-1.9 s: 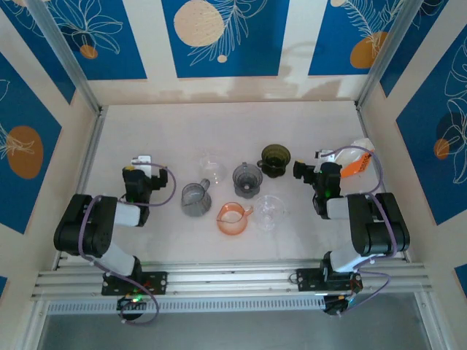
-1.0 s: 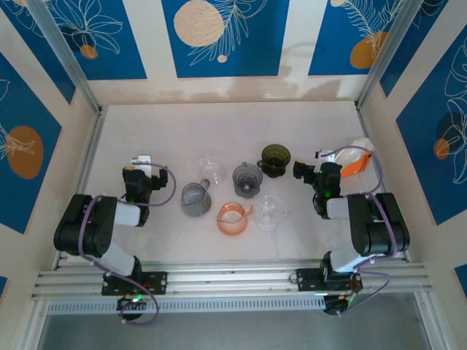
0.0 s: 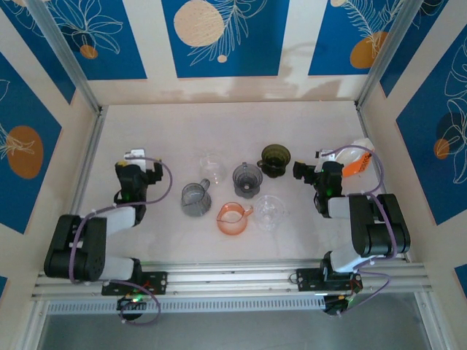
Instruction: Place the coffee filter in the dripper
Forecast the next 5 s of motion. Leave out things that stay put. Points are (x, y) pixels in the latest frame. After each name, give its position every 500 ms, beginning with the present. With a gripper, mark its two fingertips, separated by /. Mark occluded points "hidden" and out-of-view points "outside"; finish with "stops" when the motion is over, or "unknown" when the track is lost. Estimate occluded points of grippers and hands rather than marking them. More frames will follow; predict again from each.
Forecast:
clear plastic dripper: (269, 212) (269, 212) (269, 212) (269, 212) (269, 212) (269, 212) (269, 212) (269, 212) (269, 211) (269, 202) (243, 209)
robot's left gripper: (127, 162)/(153, 160) (115, 164)/(136, 148) (135, 163)/(147, 147) (170, 169)/(185, 158) (171, 177)/(187, 166) (176, 180)/(192, 170) (180, 180)/(198, 173) (180, 181)/(199, 174) (182, 182)/(200, 175) (182, 182)/(200, 175) (178, 179)/(197, 172)
robot's right gripper: (300, 162)/(324, 164) (308, 142)/(332, 150) (275, 162)/(295, 170) (223, 194)/(240, 190) (216, 206)/(232, 201) (218, 213)/(233, 207) (265, 200)/(282, 200) (278, 207)/(291, 209) (280, 206)/(285, 206) (284, 199)/(285, 199) (253, 198)/(254, 198)

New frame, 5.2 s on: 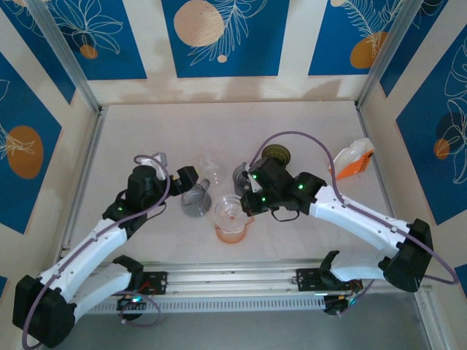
orange and white filter package: (352, 159) (352, 159) (352, 159) (352, 159) (352, 159) (352, 159) (352, 159) (350, 159) (340, 156) (316, 144) (304, 149)
white paper coffee filter: hidden hidden hidden hidden hidden hidden hidden hidden hidden (317, 141) (305, 146)
robot's right gripper: (244, 205)/(245, 204) (241, 206)/(242, 205) (237, 206)/(249, 204) (247, 192)/(264, 190) (306, 169)/(322, 178) (341, 171)/(350, 180) (344, 162)/(352, 168) (346, 164)/(350, 167) (344, 164)/(345, 165) (323, 152)/(324, 152) (310, 154)/(311, 154)

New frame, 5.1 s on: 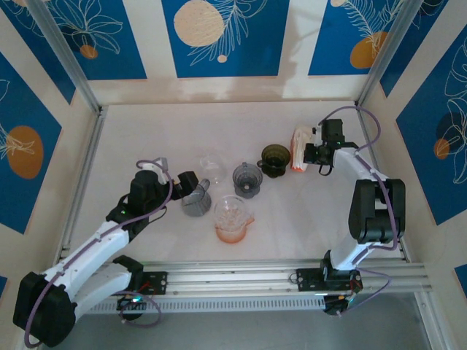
white paper coffee filter: (302, 147) (301, 148) (301, 148) (301, 148) (301, 148) (301, 148) (301, 148) (301, 148) (301, 148) (304, 147) (295, 160)
robot's right gripper: (310, 155)/(311, 155) (308, 156)/(316, 157) (304, 147)/(313, 150) (300, 146)/(307, 148) (299, 146)/(306, 148) (301, 145)/(305, 146) (299, 143)/(306, 145) (300, 143)/(306, 145) (304, 144)/(304, 144) (310, 139)/(310, 139) (303, 148)/(303, 149)

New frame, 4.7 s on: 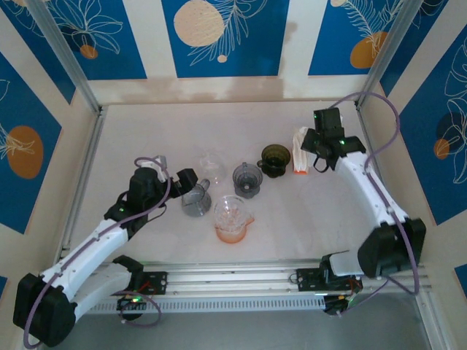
white paper coffee filter: (306, 146) (287, 169) (253, 199) (236, 210) (232, 209) stops
robot's left gripper: (175, 181)/(194, 173) (181, 183)/(199, 175) (181, 186)/(199, 179) (182, 187)/(200, 181) (183, 187)/(201, 181) (184, 187)/(201, 182) (202, 193)/(221, 198) (202, 200)/(221, 206) (200, 200)/(220, 205) stops
robot's right gripper: (315, 141)/(316, 141) (281, 168)/(281, 168) (252, 201)/(252, 200) (237, 196)/(238, 196) (225, 199)/(226, 199) (221, 204)/(231, 199) (239, 204)/(255, 198) (239, 206)/(255, 202) (244, 208)/(258, 205) stops

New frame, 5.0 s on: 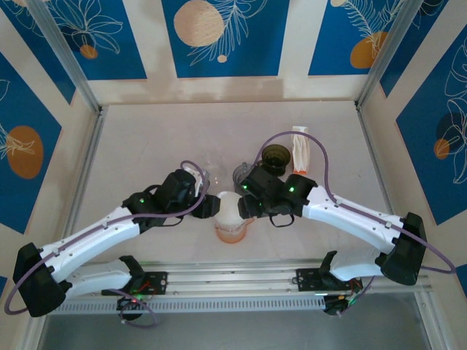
robot's right gripper: (245, 209)/(261, 205) (232, 204)/(250, 199) (236, 209)/(254, 203) (234, 210)/(252, 203) (233, 212)/(250, 205) (232, 214)/(250, 207) (233, 207)/(251, 200) (243, 211)/(262, 205) (241, 207)/(260, 202) (245, 208)/(264, 203) (247, 201)/(266, 197)

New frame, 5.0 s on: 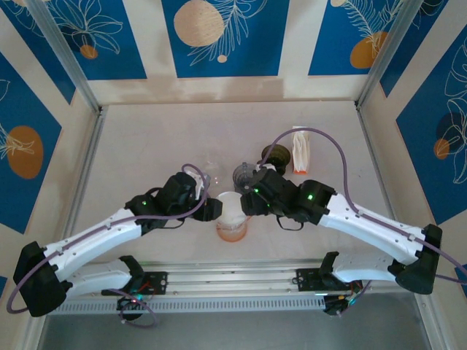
orange glass pitcher: (232, 225) (232, 225) (232, 225) (232, 225) (232, 225) (232, 225) (232, 225) (232, 225) (222, 223) (205, 219) (205, 219)
clear plastic dripper: (231, 213) (231, 213) (231, 213) (231, 213) (231, 213) (231, 213) (231, 213) (231, 213) (220, 210) (201, 206) (201, 206)
white paper coffee filter: (231, 209) (231, 209) (231, 209) (231, 209) (231, 209) (231, 209) (231, 209) (231, 209) (219, 205) (200, 201) (200, 201)
gray glass pitcher: (196, 198) (196, 198) (196, 198) (196, 198) (196, 198) (193, 198) (182, 187) (176, 176) (171, 168) (168, 161) (172, 160)
robot's left gripper: (205, 203)/(220, 206) (204, 201)/(220, 204) (201, 194)/(218, 197) (180, 189)/(196, 187) (176, 196)/(185, 194) (180, 195)/(180, 195) (165, 190)/(165, 189) (158, 178)/(159, 178) (152, 169)/(152, 169) (148, 162)/(149, 162) (152, 161)/(153, 161)
robot's right gripper: (247, 201)/(266, 197) (249, 199)/(269, 195) (254, 195)/(273, 192) (268, 197)/(286, 197) (273, 209)/(290, 211) (269, 223)/(282, 226) (254, 225)/(262, 228) (247, 229)/(255, 232) (237, 225)/(244, 228) (219, 218)/(226, 221) (222, 230)/(229, 232)

